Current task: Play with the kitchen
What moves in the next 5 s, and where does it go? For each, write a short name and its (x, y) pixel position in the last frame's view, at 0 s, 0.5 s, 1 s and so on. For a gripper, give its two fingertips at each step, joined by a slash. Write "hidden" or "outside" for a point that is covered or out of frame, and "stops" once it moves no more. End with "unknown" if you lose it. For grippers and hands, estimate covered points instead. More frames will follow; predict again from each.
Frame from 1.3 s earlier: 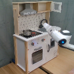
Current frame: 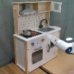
gripper: (47, 35)/(51, 38) (48, 37)/(51, 40) (49, 37)/(52, 40) (48, 39)/(51, 42) (48, 38)/(50, 42) (47, 38)/(49, 41) (46, 38)/(48, 41) (44, 38)/(46, 42) (42, 39)/(44, 42) (43, 40)/(43, 40) (43, 40)/(43, 40)

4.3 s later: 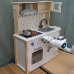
gripper: (43, 40)/(43, 40) (43, 40)/(43, 40) (43, 40)/(43, 40) (43, 40)/(43, 40) (43, 40)/(43, 40) (43, 40)/(43, 40) (43, 40)/(43, 40) (43, 40)/(43, 40) (41, 41)/(45, 39) (41, 41)/(45, 39) (41, 41)/(46, 40)

